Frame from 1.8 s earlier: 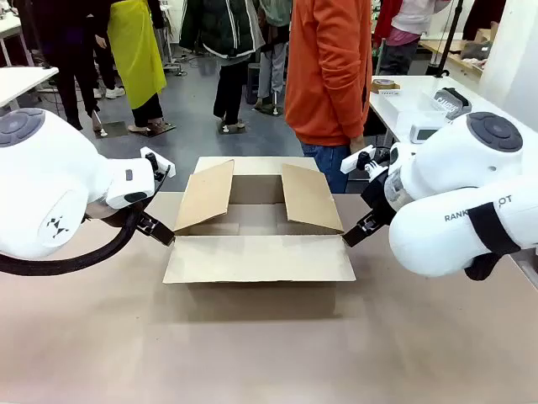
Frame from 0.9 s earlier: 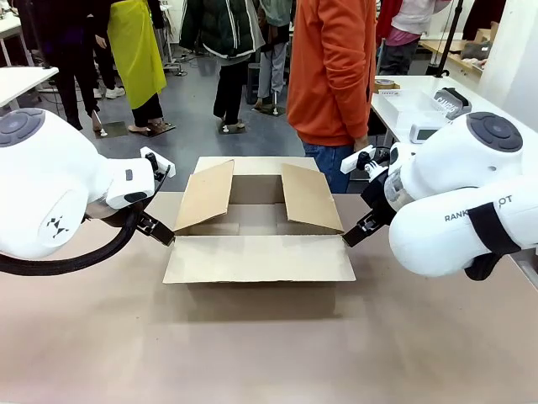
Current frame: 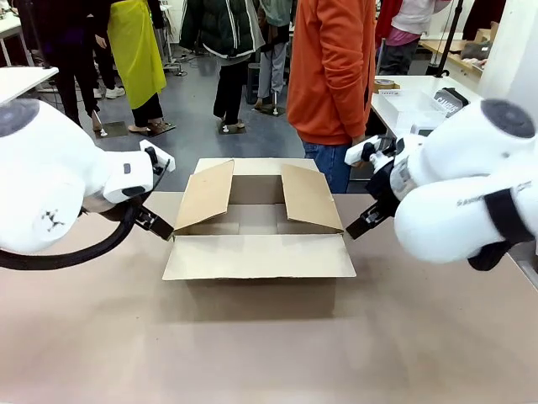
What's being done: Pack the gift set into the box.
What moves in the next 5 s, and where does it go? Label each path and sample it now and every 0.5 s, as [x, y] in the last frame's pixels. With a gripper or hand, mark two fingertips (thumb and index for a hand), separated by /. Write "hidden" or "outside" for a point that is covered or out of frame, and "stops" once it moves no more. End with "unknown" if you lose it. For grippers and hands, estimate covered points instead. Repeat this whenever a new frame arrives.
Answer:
gray zippered pouch: [452, 104] [452, 104] [452, 104] [452, 104] [456, 96] [429, 77] [414, 77] hidden hidden hidden hidden
hand on the left: [368, 157]/[362, 166] [371, 158]/[363, 167] [371, 159]/[364, 167] [371, 160]/[363, 169] [368, 160]/[360, 170] [371, 161]/[362, 169] outside outside outside [345, 167]/[338, 176] outside
hand on the right: outside outside [383, 77]/[388, 72] [420, 88]/[434, 82] [449, 90]/[464, 84] [423, 74]/[432, 66] [393, 98]/[403, 93] outside outside outside [423, 81]/[437, 77]
robot's left gripper: [167, 239]/[138, 220] [122, 187]/[88, 178] outside outside outside [16, 143]/[12, 178] [221, 170]/[180, 187] [219, 163]/[180, 177] [230, 166]/[190, 180] [251, 170]/[212, 177] [258, 178]/[221, 180]
robot's right gripper: [378, 217]/[350, 237] [433, 187]/[405, 187] outside outside outside [517, 180]/[500, 146] [358, 177]/[320, 165] [330, 199]/[290, 192] stops

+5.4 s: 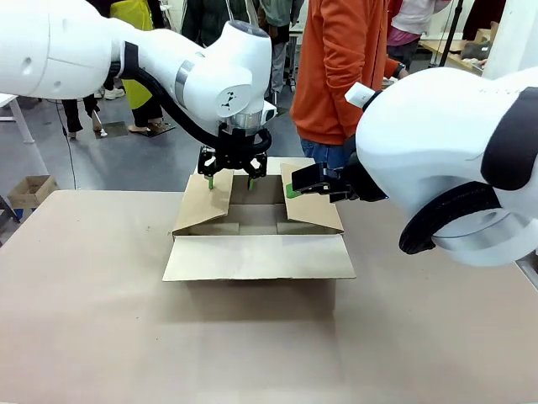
hand on the left: outside outside [345, 163]/[338, 173] outside outside outside outside outside [356, 164]/[349, 172] [359, 160]/[351, 169] outside
robot's left gripper: [250, 188]/[213, 186] [237, 190]/[201, 184] [224, 184]/[188, 176] [205, 155]/[165, 149] [164, 157]/[124, 159] [145, 179]/[111, 194] [146, 185]/[116, 202] stops
robot's right gripper: [330, 200]/[290, 192] [330, 200]/[290, 192] [330, 200]/[290, 192] [330, 200]/[290, 192] [330, 200]/[290, 192] [330, 200]/[290, 192] [333, 203]/[292, 197] [327, 174]/[286, 178] [335, 176]/[294, 185] [303, 191]/[267, 203] [307, 182]/[275, 198]

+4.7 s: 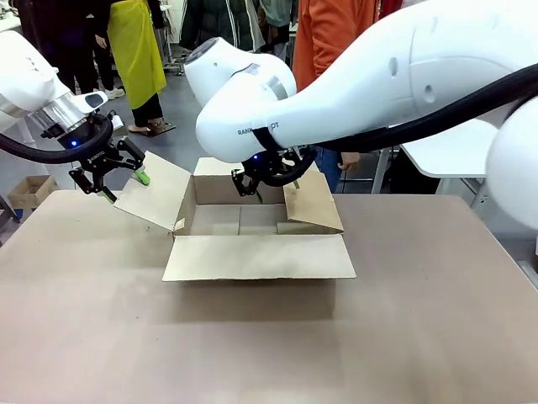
white plastic basket: hidden hidden hidden hidden hidden hidden [393, 99] [387, 109] [387, 114] [386, 117] [380, 118]
gray zippered pouch: hidden hidden hidden hidden hidden hidden hidden [395, 100] [395, 105] [394, 107] [385, 107]
white digital clock: hidden hidden hidden hidden hidden hidden hidden [398, 112] [397, 119] [395, 123] [377, 124]
hand on the left: [359, 160]/[351, 169] outside outside outside outside outside [374, 83]/[381, 101] [373, 91]/[382, 109] [374, 98]/[382, 116] [372, 99]/[378, 119] [353, 98]/[355, 120]
hand on the right: outside outside outside outside outside outside outside [411, 88]/[420, 91] [409, 93]/[419, 98] [409, 93]/[419, 99] [409, 93]/[417, 102]
robot's right gripper: [296, 189]/[261, 202] [310, 190]/[279, 206] [312, 187]/[282, 203] [323, 172]/[293, 187] [350, 161]/[316, 174] [382, 168]/[342, 168] [370, 183]/[338, 167] [358, 183]/[339, 159] [349, 178]/[326, 155] [369, 185]/[344, 164] [374, 194]/[349, 173]

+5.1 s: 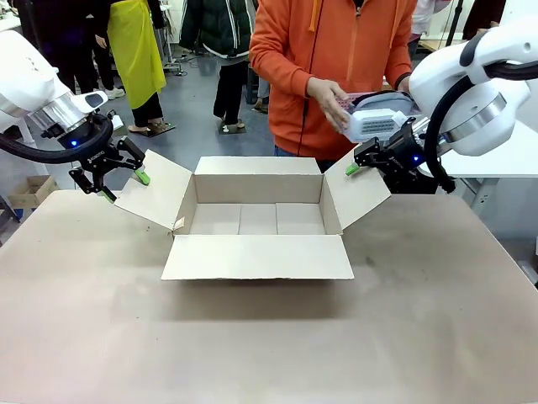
white plastic basket: [378, 118] [328, 112] [262, 111] [254, 168] [257, 214] stops
gray zippered pouch: [383, 108] [335, 105] [274, 103] [265, 158] [267, 206] stops
white digital clock: [373, 125] [308, 117] [240, 114] [231, 179] [236, 231] stops
hand on the left: [348, 98]/[350, 120] [285, 88]/[280, 108] [214, 84]/[204, 93] [202, 146]/[186, 157] [223, 199]/[192, 211] [235, 137]/[235, 148] [207, 173]/[200, 181] [209, 173]/[204, 184] [212, 171]/[209, 185] [215, 168]/[214, 187] [218, 166]/[220, 188]
hand on the right: [409, 93]/[416, 104] [372, 100]/[377, 109] [317, 99]/[320, 114] [311, 150]/[321, 162] [306, 194]/[323, 210] [302, 127]/[298, 142] [304, 172]/[313, 180] [301, 168]/[310, 178] [303, 169]/[311, 178] [305, 170]/[311, 179] [307, 171]/[312, 179]
robot's left gripper: [146, 183]/[115, 200] [146, 183]/[115, 200] [146, 183]/[115, 200] [146, 183]/[115, 200] [146, 183]/[115, 200] [146, 183]/[115, 200] [105, 138]/[89, 170] [8, 112]/[17, 156] [8, 112]/[17, 156] [8, 112]/[17, 156] outside
robot's right gripper: [374, 194]/[349, 173] [374, 194]/[349, 173] [374, 194]/[349, 173] [374, 194]/[349, 173] [374, 194]/[349, 173] [374, 194]/[349, 173] [388, 153]/[378, 120] [485, 146]/[501, 105] [470, 124]/[486, 82] stops

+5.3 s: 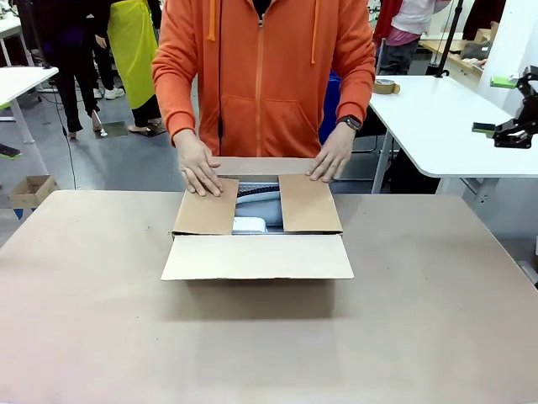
brown cardboard box: [258, 220] [258, 220] [258, 220] [252, 231] [246, 242] stops
hand on the left: [219, 165]/[223, 189] [145, 176]/[187, 194] [134, 213]/[187, 219] [175, 201]/[188, 207] [215, 188]/[190, 195] [223, 184]/[191, 193] [221, 181]/[194, 198] stops
hand on the right: [308, 172]/[313, 179] [306, 171]/[331, 189] [287, 179]/[302, 176] [289, 195]/[304, 203] [292, 211]/[307, 231] [292, 203]/[307, 225] [289, 186]/[304, 207] stops
robot's left gripper: outside/[12, 154] [12, 111]/[21, 155] [11, 111]/[20, 155] [11, 111]/[20, 155] [11, 111]/[20, 155] [11, 111]/[20, 155] [76, 134]/[83, 163] [142, 148]/[155, 149] [144, 148]/[157, 148] [167, 151]/[177, 126] [177, 197]/[193, 169]
robot's right gripper: [472, 126]/[487, 84] [472, 126]/[487, 85] [472, 126]/[487, 85] [472, 126]/[487, 85] [472, 126]/[487, 85] [472, 126]/[487, 85] [403, 128]/[413, 92] [328, 167]/[336, 172] [331, 169]/[341, 180] [273, 184]/[284, 214] [272, 177]/[277, 206]

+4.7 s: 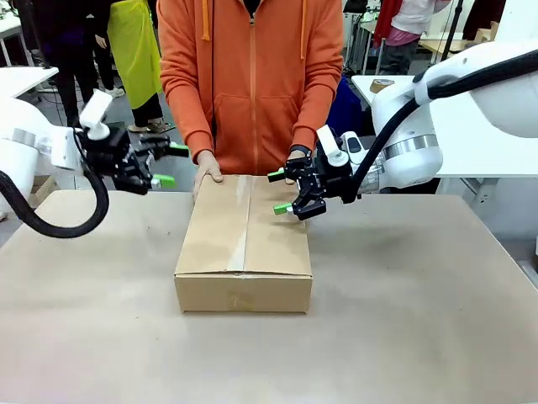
brown tape roll: [384, 86] [384, 86] [384, 86] [384, 86] [384, 86] [384, 86] [384, 86] [379, 87] [352, 90] [325, 94] [303, 97]
hand on the left: [220, 181]/[195, 200] [220, 181]/[195, 200] [220, 181]/[196, 199] [220, 181]/[196, 199] [219, 179]/[197, 195] [219, 174]/[204, 181] [240, 177]/[231, 188] [278, 175]/[271, 185] [287, 150]/[281, 159] [295, 125]/[291, 133] [302, 104]/[298, 112]
hand on the right: [289, 183]/[303, 203] [289, 183]/[303, 203] [289, 183]/[303, 202] [289, 183]/[303, 202] [290, 181]/[303, 198] [293, 176]/[302, 182] [306, 168]/[312, 175] [329, 122]/[339, 124] [319, 106]/[329, 115] [308, 91]/[319, 105] [300, 79]/[312, 98]
robot's left gripper: [176, 184]/[189, 154] [187, 201]/[202, 173] [218, 223]/[226, 194] [218, 228]/[225, 200] stops
robot's right gripper: [269, 180]/[275, 209] [274, 182]/[278, 210] [276, 198]/[279, 222] stops

